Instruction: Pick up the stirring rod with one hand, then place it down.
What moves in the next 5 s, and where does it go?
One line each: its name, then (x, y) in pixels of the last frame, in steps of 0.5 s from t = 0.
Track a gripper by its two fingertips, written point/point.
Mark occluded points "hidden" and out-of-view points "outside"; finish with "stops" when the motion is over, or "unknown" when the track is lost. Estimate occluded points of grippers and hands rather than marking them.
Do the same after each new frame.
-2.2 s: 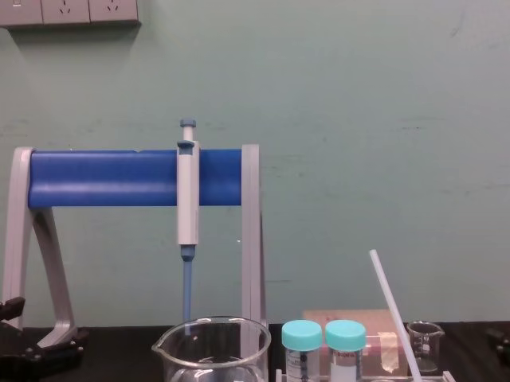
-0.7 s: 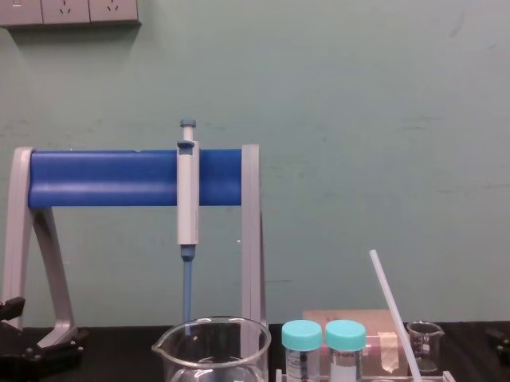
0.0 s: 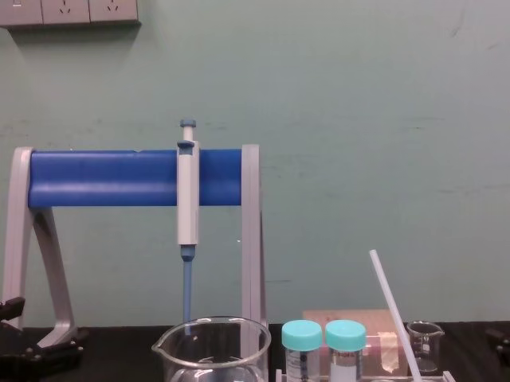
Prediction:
right black gripper: (490, 337)/(508, 320) (490, 337)/(508, 320) (485, 313)/(508, 297) (436, 301)/(486, 285) (389, 297)/(444, 282) (373, 300)/(428, 285) (365, 304)/(419, 290) (356, 308)/(410, 294) (366, 305)/(398, 296) (381, 302)/(390, 299) (382, 302)/(390, 299)

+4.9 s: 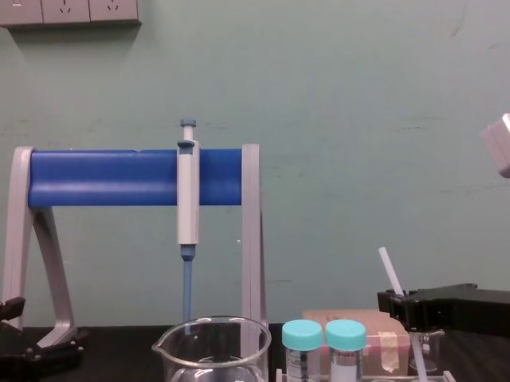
white stirring rod: (414, 344) (415, 318) (416, 284) (425, 226) (442, 174) (443, 175) (442, 180) (440, 182) (438, 183) (436, 184) (434, 184)
right black gripper: (382, 302)/(390, 299) (383, 273)/(391, 270) (385, 233)/(394, 231) (394, 172)/(404, 170) (415, 120)/(426, 119) (416, 121)/(428, 119) (415, 125)/(426, 123) (413, 126)/(424, 125) (411, 127)/(422, 126) (408, 129)/(419, 127) (406, 129)/(417, 128)

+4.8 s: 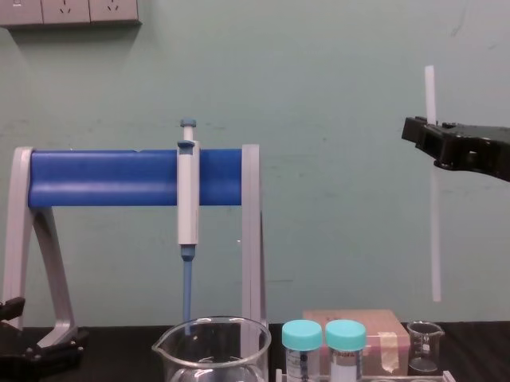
white stirring rod: (434, 184) (432, 185) (433, 188) (434, 186) (434, 185) (433, 195) (433, 250) (425, 264) (418, 282) (417, 301) (417, 308)
right black gripper: (406, 129)/(418, 127) (404, 131)/(415, 129) (404, 133)/(415, 131) (405, 131)/(416, 130) (406, 130)/(417, 129) (404, 139)/(415, 138) (402, 193)/(414, 191) (397, 208)/(408, 205) (390, 227)/(401, 224) (388, 247)/(398, 245) (390, 255)/(401, 253)

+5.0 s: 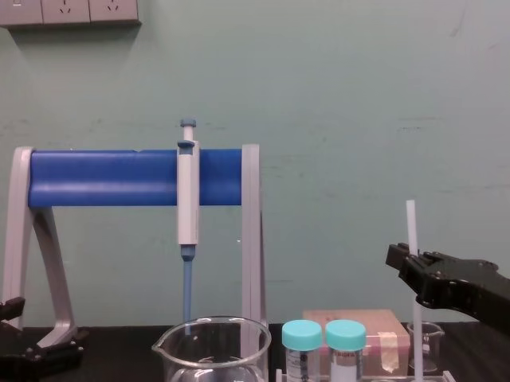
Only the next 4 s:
white stirring rod: (417, 308) (418, 317) (418, 326) (419, 335) (409, 341) (404, 345) stops
right black gripper: (390, 255)/(401, 253) (390, 266)/(400, 263) (390, 277)/(400, 274) (390, 287)/(399, 284) (381, 288)/(402, 282) (371, 289)/(408, 280) (364, 285)/(420, 270) (446, 251)/(508, 241) (466, 292)/(508, 279)

